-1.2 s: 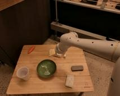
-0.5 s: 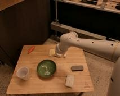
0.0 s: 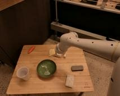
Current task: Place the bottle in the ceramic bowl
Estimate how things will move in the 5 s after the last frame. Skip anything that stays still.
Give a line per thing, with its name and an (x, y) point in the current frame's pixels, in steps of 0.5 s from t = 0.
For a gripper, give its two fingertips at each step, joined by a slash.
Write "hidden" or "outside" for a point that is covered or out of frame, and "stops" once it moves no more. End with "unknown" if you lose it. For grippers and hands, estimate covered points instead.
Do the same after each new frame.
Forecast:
robot's right gripper: (49, 56)/(61, 54) (49, 55)/(61, 53) (50, 52)/(61, 50) (51, 49)/(62, 47) (52, 48)/(62, 45) (51, 47)/(61, 45) (51, 48)/(60, 45) (51, 50)/(60, 46) (51, 51)/(60, 47) (50, 51)/(59, 48) (50, 52)/(59, 49)

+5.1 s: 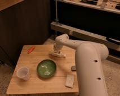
white labeled plastic bottle: (57, 53) (57, 54) (56, 54) (55, 53) (53, 53) (51, 53) (49, 55) (47, 58) (45, 61) (46, 62) (46, 62)
robot's right gripper: (50, 52)/(59, 49) (49, 53)/(58, 49) (51, 53)/(56, 51) (52, 52)/(54, 51) (52, 50)/(53, 50) (49, 51)/(50, 50) (48, 53)/(49, 52) (45, 56)/(46, 56) (43, 60)/(44, 59) (42, 61)/(47, 58) (40, 63)/(47, 58)

